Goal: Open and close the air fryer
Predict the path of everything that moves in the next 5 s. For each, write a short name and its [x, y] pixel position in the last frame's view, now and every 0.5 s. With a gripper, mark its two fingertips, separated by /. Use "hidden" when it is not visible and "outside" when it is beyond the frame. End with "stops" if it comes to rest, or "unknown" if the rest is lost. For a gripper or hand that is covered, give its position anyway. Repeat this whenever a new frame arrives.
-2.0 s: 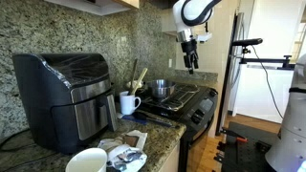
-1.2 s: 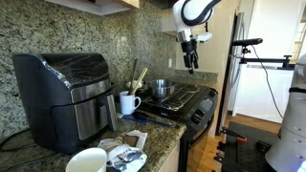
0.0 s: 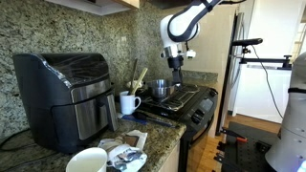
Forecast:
gripper: [181, 86]/[179, 90] [167, 95]/[168, 98] [157, 97]/[163, 100] [148, 103]/[155, 106] [136, 107]/[141, 109] [136, 107]/[141, 110] [132, 110]/[135, 115] [122, 113]/[125, 119] [112, 113]/[115, 121] [110, 112]/[112, 120] [110, 111]/[111, 120]

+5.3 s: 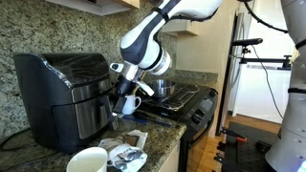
gripper: [111, 111]/[111, 120] [113, 112]/[113, 122] [115, 114]/[113, 125] [115, 114]/[109, 126] [116, 114]/[108, 127] [115, 115]/[107, 129] [115, 115]/[107, 129] [113, 117]/[105, 131] [114, 118]/[106, 132] [117, 117]/[110, 131] [116, 117]/[109, 131]

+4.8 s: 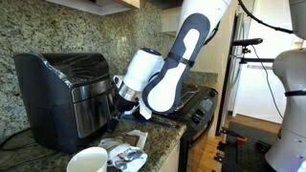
gripper: [117, 117]/[109, 131] [115, 118]/[108, 130] [113, 122]/[110, 129] [114, 122]/[110, 129] [115, 122]/[111, 129] [117, 122]/[113, 129] [139, 126]/[137, 133] [142, 120]/[139, 132] [134, 113]/[127, 127] [127, 114]/[119, 127] [119, 107]/[109, 120]

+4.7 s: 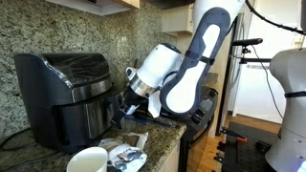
black air fryer basket drawer: [87, 119] [87, 119] [87, 119] [88, 119] [88, 119] [89, 119] [91, 119] [93, 119] [94, 119] [96, 119] [97, 119]
gripper: [121, 110]/[113, 123] [118, 108]/[110, 120] [119, 116]/[115, 122] [119, 116]/[115, 121] [120, 115]/[116, 121] [123, 114]/[119, 120] [126, 116]/[122, 122] [131, 117]/[127, 123] [134, 118]/[130, 124] [137, 118]/[134, 124] [140, 119]/[137, 125]

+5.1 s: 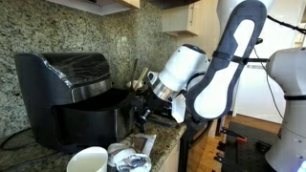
black air fryer basket drawer: [98, 119] [98, 119] [97, 119] [92, 119] [86, 120] [80, 120] stops
gripper: [141, 119]/[137, 125] [142, 120]/[138, 125] [140, 119]/[137, 125] [133, 117]/[129, 123] [116, 117]/[112, 123] [107, 117]/[103, 123] [105, 117]/[100, 124] [105, 117]/[99, 127] [107, 117]/[98, 133] [110, 112]/[103, 127] [108, 119]/[101, 133]

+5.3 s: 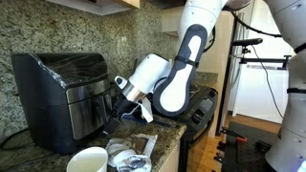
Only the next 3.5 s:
gripper: [108, 121]/[102, 135] [110, 120]/[106, 132] [115, 117]/[112, 128] [119, 104]/[115, 113] [126, 87]/[120, 95] [140, 76]/[134, 83] [143, 74]/[136, 81] unknown

